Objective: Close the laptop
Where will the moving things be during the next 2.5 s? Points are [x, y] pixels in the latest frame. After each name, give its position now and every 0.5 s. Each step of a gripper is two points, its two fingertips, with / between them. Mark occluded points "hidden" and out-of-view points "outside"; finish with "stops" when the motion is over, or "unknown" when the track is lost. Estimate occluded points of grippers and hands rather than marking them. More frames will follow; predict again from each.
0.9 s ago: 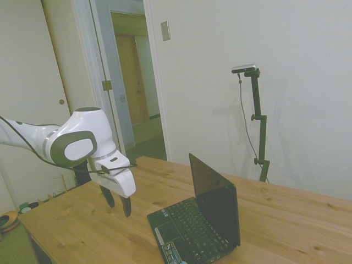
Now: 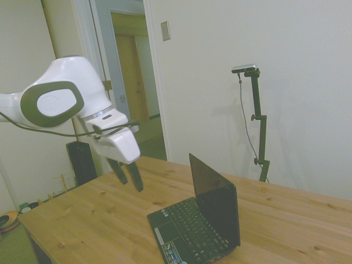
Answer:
gripper: [140, 189]/[126, 182] [206, 163]/[185, 157] [262, 158]/[237, 152] [253, 156]/[231, 151] [228, 167]/[210, 161] [212, 176]/[200, 170]

